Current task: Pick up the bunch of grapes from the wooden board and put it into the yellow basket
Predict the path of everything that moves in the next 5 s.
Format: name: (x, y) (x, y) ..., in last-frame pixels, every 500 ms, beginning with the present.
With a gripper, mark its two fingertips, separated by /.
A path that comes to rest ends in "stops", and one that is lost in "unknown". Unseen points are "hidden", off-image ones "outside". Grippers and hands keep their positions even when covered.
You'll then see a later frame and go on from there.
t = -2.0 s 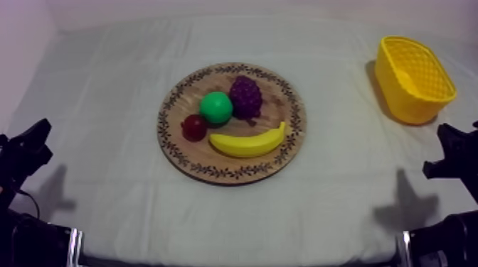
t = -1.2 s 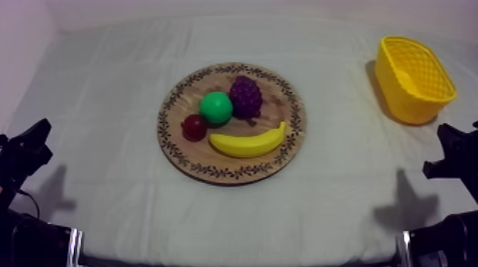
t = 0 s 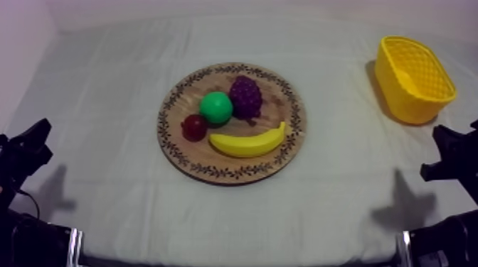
robot's right gripper: (431, 128)/(431, 128) (431, 99)/(432, 99) (420, 42)/(421, 42) (358, 5)/(358, 5) (296, 19)/(296, 19) (255, 43)/(255, 43) (241, 54)/(241, 54) (229, 54)/(247, 50) (215, 74)/(262, 60) (220, 89)/(265, 76) (221, 107)/(262, 94)

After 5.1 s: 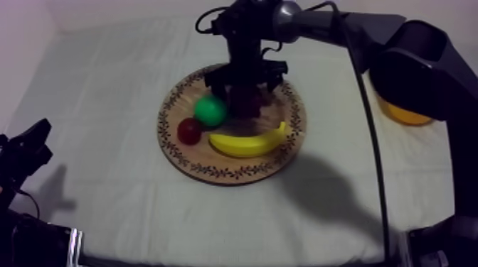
purple bunch of grapes: (246, 98) (249, 88) (285, 43) (338, 38) (391, 34) (422, 40) (419, 63) (415, 78) (407, 84) stops
green round fruit: (211, 110) (198, 107) (204, 110) (207, 111) (210, 112) stops
robot's right gripper: (221, 110)/(261, 97) (228, 104)/(255, 95) (256, 62)/(285, 55) (310, 32)/(341, 28) (365, 28)/(394, 29) (399, 37)/(426, 42) (392, 63)/(422, 66) (398, 51)/(433, 56) (414, 53)/(446, 59) (435, 75)/(462, 82) (435, 114)/(458, 116)

